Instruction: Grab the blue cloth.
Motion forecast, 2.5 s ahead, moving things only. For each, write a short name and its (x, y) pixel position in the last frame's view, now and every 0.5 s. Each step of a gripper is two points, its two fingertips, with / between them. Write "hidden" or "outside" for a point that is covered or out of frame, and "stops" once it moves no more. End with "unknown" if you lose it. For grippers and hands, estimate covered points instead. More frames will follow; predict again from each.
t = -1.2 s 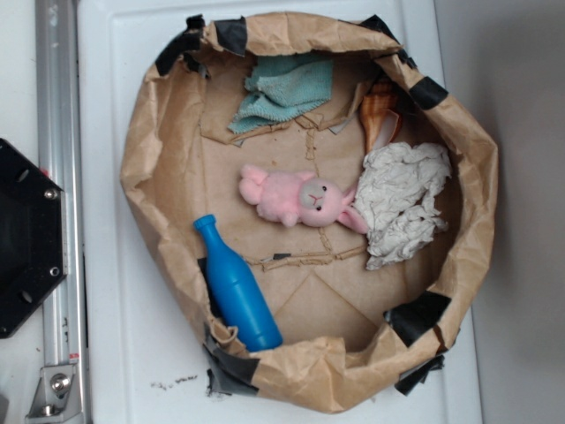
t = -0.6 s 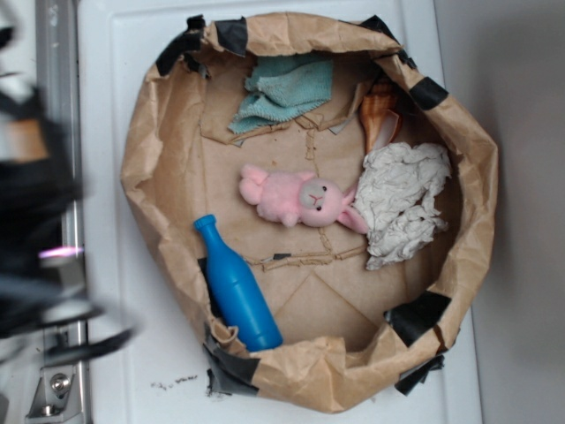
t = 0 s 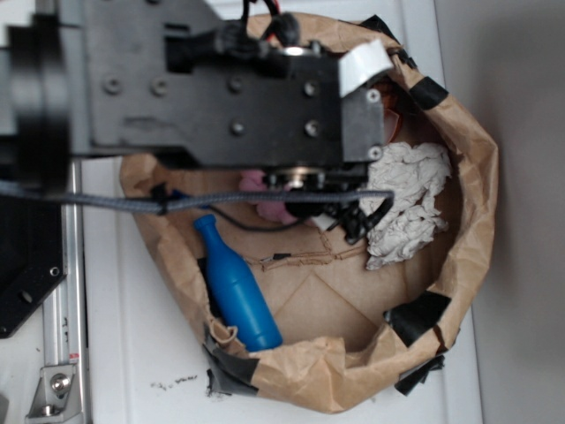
robot's right gripper: (258, 119)/(322, 190) (253, 89)/(323, 130) (238, 36)/(307, 73) (262, 34)/(297, 59) (270, 47)/(287, 61) (320, 122)/(331, 147)

